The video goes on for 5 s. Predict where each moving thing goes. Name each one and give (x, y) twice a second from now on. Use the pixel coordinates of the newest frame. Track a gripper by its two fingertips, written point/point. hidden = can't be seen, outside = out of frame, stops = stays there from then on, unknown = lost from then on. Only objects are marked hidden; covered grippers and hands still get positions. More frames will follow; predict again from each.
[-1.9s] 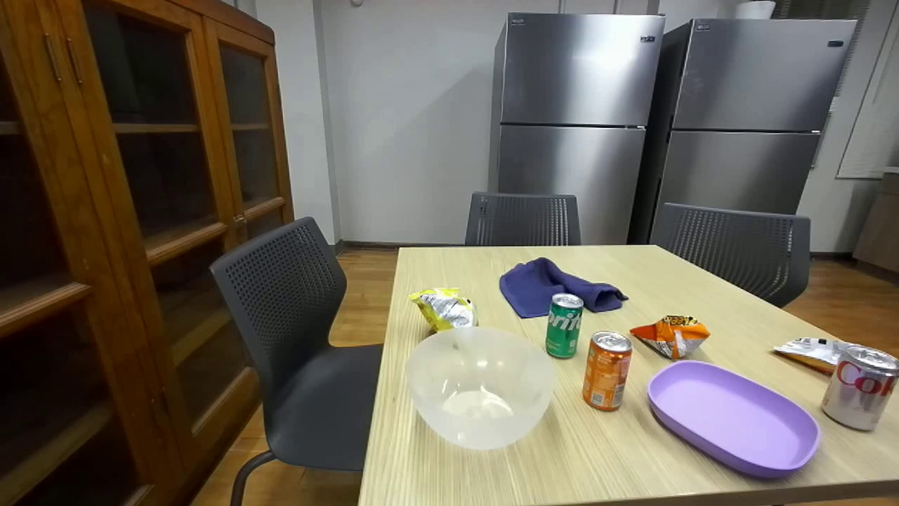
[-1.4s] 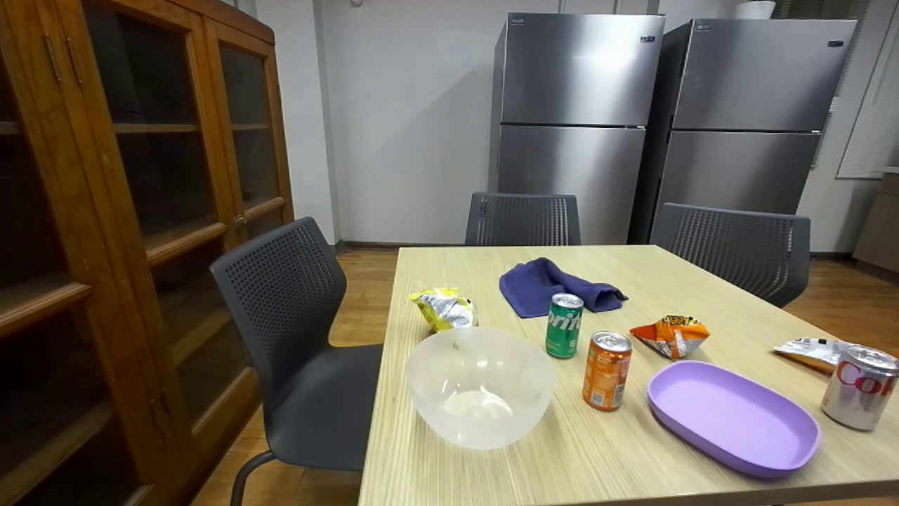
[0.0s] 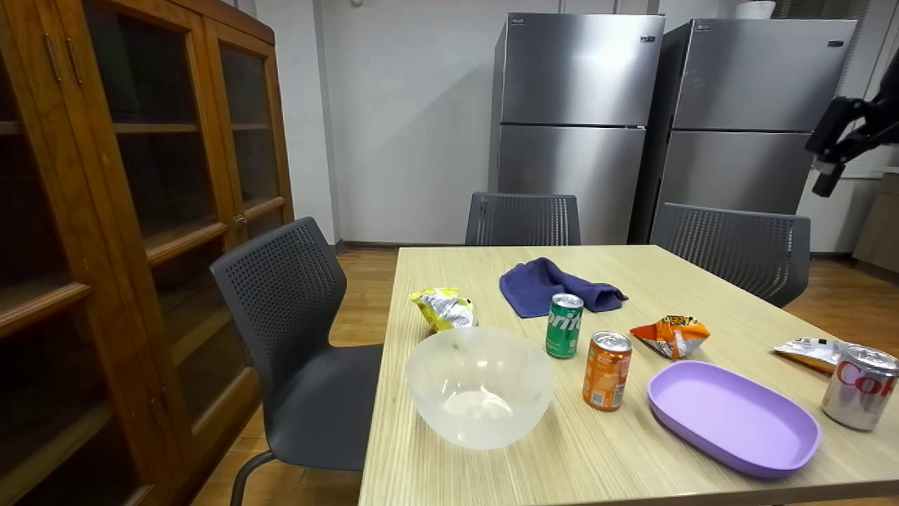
gripper: outside/(824, 196) (878, 227)/(789, 217) (839, 244)/(756, 231) (810, 260)/(734, 246) (787, 271)/(715, 257) (787, 271)/(716, 256) (779, 283)/(710, 266) (744, 298)/(684, 279) (732, 313)/(677, 294) (717, 319)/(667, 298) (709, 321)/(663, 299)

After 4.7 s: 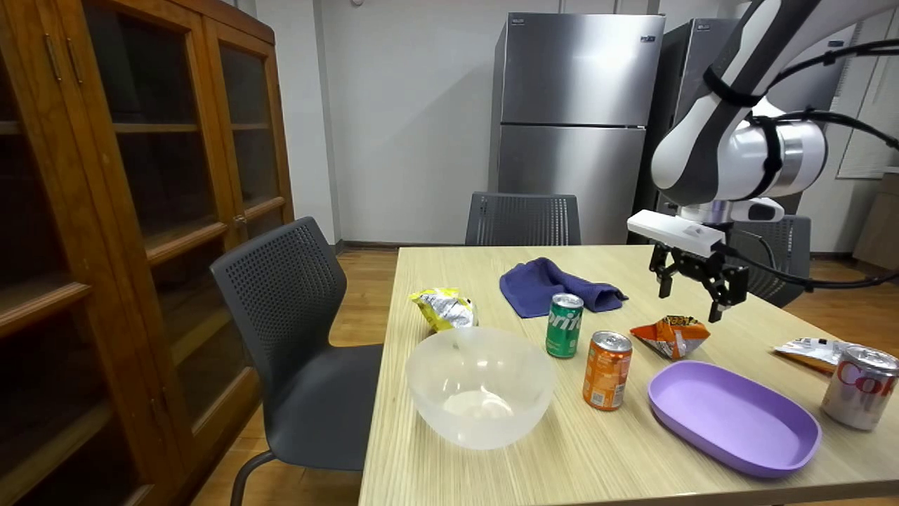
orange snack bag: (671, 336) (671, 336) (671, 336) (671, 336) (669, 333) (666, 329) (662, 320) (651, 292) (637, 265) (603, 248) (558, 252)
gripper: (714, 319)/(665, 298) (706, 321)/(661, 300) (698, 322)/(656, 300) (688, 324)/(655, 306) (674, 321)/(665, 316) (670, 318)/(669, 318) (662, 309)/(661, 308) (653, 279)/(653, 279) (635, 253)/(635, 253) (602, 232)/(601, 231) (551, 235)/(551, 235)

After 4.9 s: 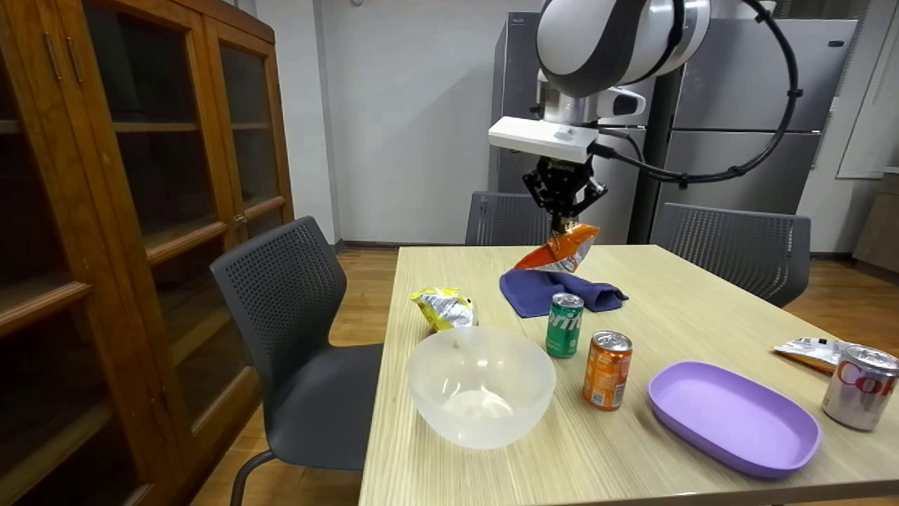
orange snack bag: (560, 249) (540, 275) (520, 302) (507, 330) (508, 361) (505, 384) (500, 391) stops
gripper: (558, 234)/(558, 234) (515, 249)/(515, 249) (498, 277)/(498, 277) (505, 313)/(505, 313) (507, 346)/(506, 346) (505, 355)/(501, 355) (520, 333)/(479, 336) (535, 292)/(473, 295) (540, 274)/(481, 280) (531, 268)/(476, 272) (509, 272)/(458, 273)

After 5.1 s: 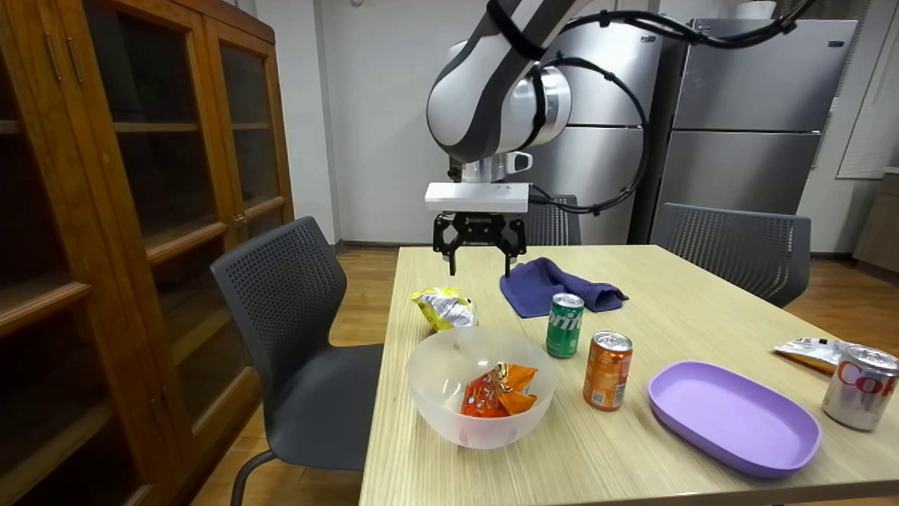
yellow chip bag: (445, 311) (445, 311) (445, 311) (445, 311) (445, 311) (445, 312) (447, 311) (449, 310) (451, 309) (459, 295) (469, 284)
gripper: (505, 274)/(455, 274) (482, 290)/(437, 283) (472, 297)/(433, 285) (471, 299)/(435, 287) (475, 303)/(439, 291) (477, 311)/(448, 300) (467, 310)/(458, 307) (463, 309)/(463, 309) (462, 301)/(461, 300) (465, 280)/(465, 280) (475, 265)/(475, 265)

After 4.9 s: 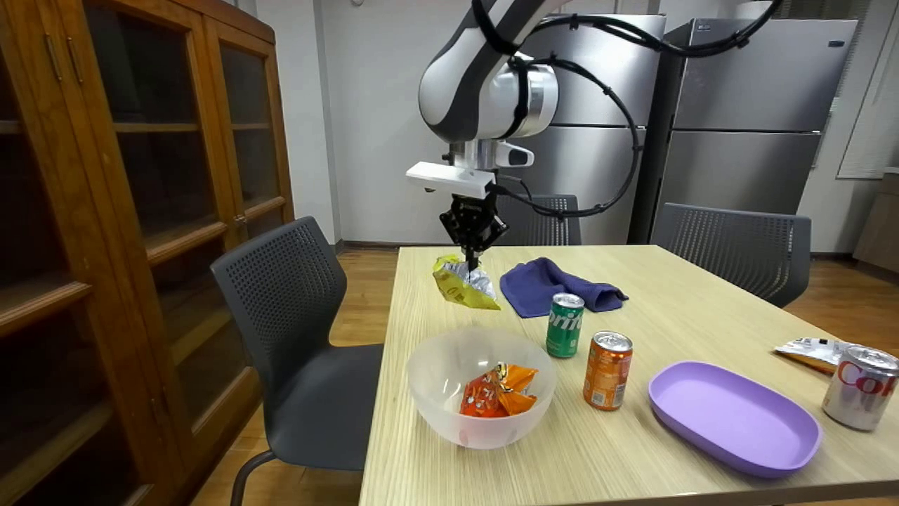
yellow chip bag: (465, 282) (481, 290) (497, 297) (505, 310) (500, 332) (491, 351) (484, 360) (471, 376) stops
gripper: (472, 268)/(471, 268) (489, 262)/(488, 262) (507, 274)/(507, 274) (510, 283)/(509, 283) (504, 302)/(503, 302) (495, 324)/(494, 324) (479, 334)/(477, 334) (492, 324)/(455, 329) (505, 300)/(445, 305) (517, 278)/(460, 280) (541, 265)/(484, 265)

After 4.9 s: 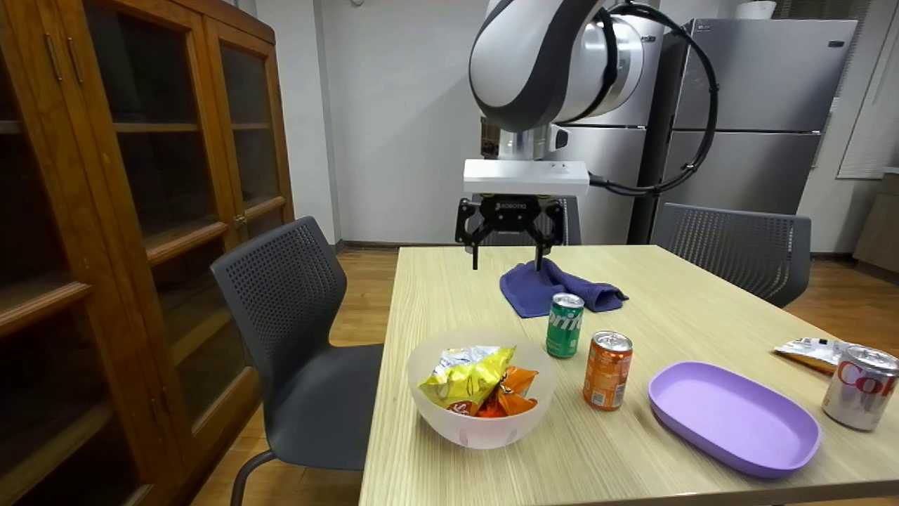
green Sprite can: (563, 326) (563, 326) (563, 326) (563, 326) (563, 326) (563, 326) (564, 325) (565, 322) (566, 319) (587, 305) (610, 290)
gripper: (534, 267)/(477, 267) (563, 261)/(507, 260) (595, 265)/(539, 263) (610, 276)/(553, 273) (614, 297)/(558, 294) (603, 303)/(550, 299) (596, 306)/(545, 301) (585, 310)/(549, 307) (585, 306)/(553, 302) (601, 284)/(568, 280) (632, 272)/(597, 266)

